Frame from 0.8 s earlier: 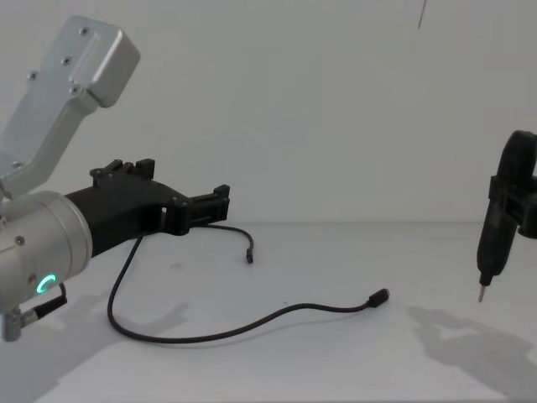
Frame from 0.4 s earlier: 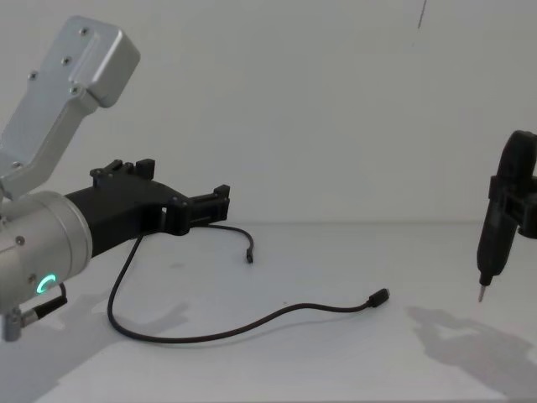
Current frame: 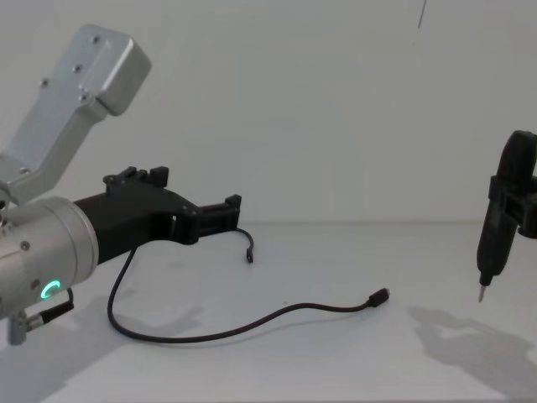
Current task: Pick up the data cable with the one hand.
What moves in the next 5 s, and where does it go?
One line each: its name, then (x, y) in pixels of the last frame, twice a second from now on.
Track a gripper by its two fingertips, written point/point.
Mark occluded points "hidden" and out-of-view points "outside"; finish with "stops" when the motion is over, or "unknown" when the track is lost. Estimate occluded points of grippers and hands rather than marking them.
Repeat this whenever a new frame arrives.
black data cable: (223, 294) (223, 294) (223, 294) (223, 294) (222, 293) (216, 289) (214, 284) (212, 273) (208, 267) stops
black voltage tester pen: (506, 210) (506, 210) (506, 210) (506, 210) (506, 210) (506, 210) (506, 210) (506, 210) (506, 210) (502, 196) (495, 172)
left gripper: (161, 175)/(235, 203) (206, 215)/(269, 253) (233, 244)/(290, 288) (257, 269)/(308, 316) (269, 278)/(311, 315) (284, 288)/(304, 306) (295, 288)/(302, 295) (287, 266)/(294, 273) (271, 254)/(277, 263) (264, 254)/(270, 264) (263, 255)/(269, 265)
right gripper: (495, 189)/(514, 186) (495, 189)/(514, 186) (495, 189)/(514, 186) (495, 189)/(514, 186) (495, 189)/(514, 186) (495, 189)/(514, 186) (495, 189)/(514, 186) (495, 189)/(514, 186) (495, 189)/(514, 186) (492, 174)/(511, 172) (487, 150)/(506, 149)

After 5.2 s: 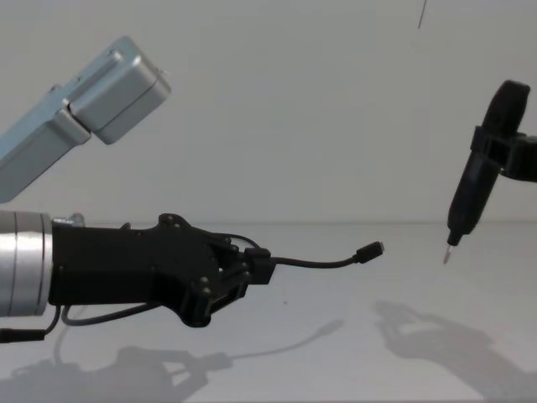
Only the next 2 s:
black voltage tester pen: (486, 164) (463, 156) (444, 150) (438, 151) (437, 152)
right gripper: (478, 140)/(497, 139) (456, 130)/(473, 131) (439, 122)/(455, 125) (433, 123)/(449, 126) (431, 125)/(447, 128)

